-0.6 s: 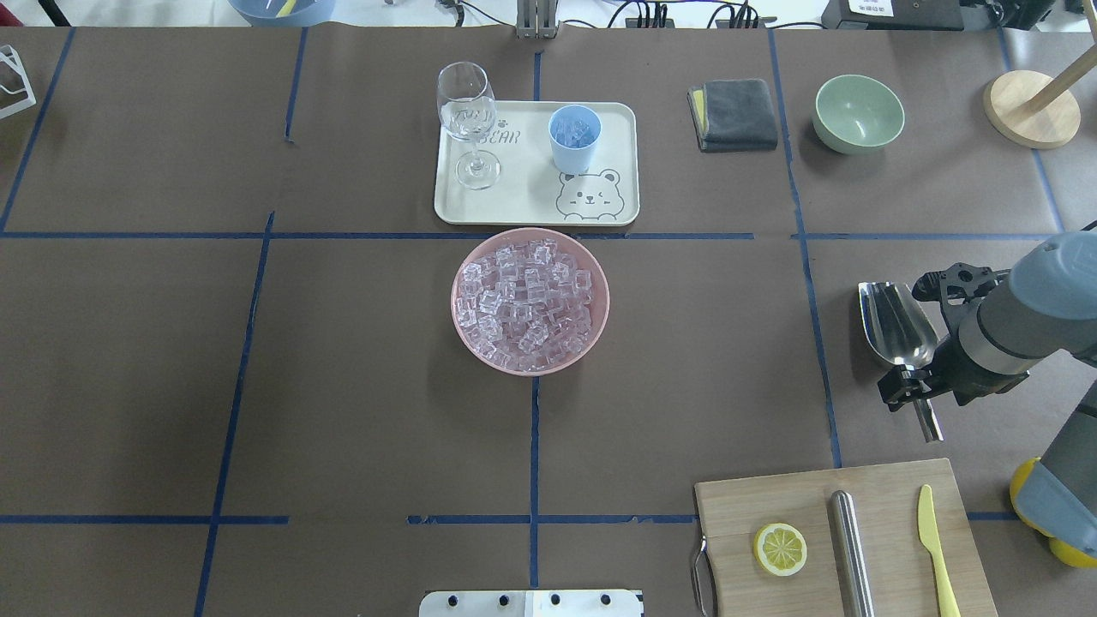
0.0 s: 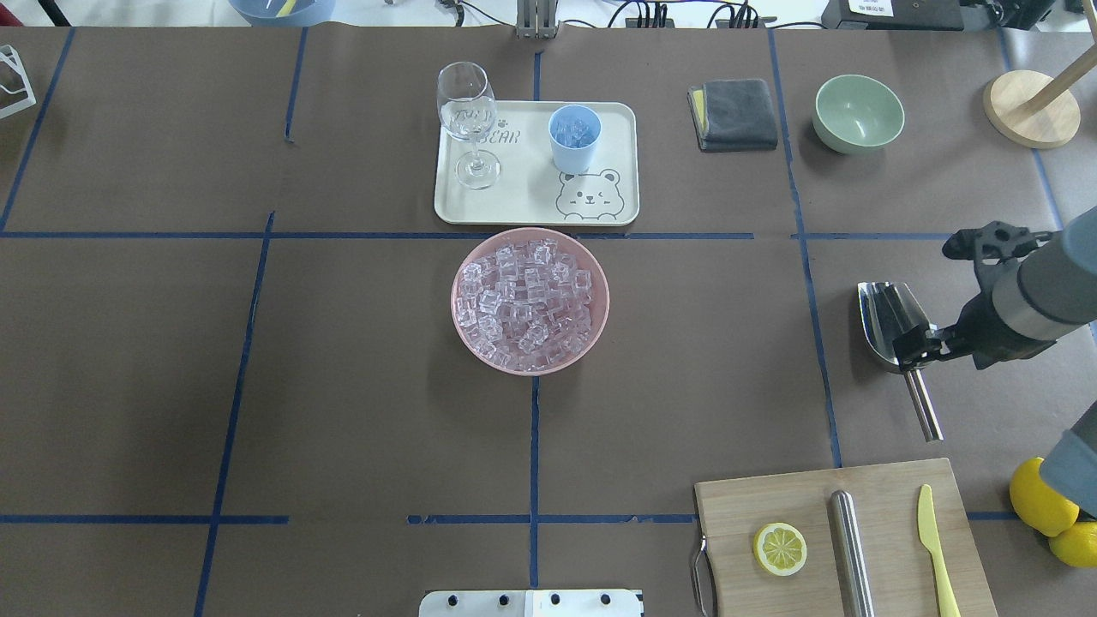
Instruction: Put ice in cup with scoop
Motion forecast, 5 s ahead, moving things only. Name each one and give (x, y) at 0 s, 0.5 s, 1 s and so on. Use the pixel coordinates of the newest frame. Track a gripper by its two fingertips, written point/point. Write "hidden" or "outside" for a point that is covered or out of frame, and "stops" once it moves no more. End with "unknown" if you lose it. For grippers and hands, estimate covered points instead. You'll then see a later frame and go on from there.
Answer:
robot's right gripper: (916, 343)/(987, 341) (1008, 284)/(1076, 272) outside outside outside outside outside outside outside stops

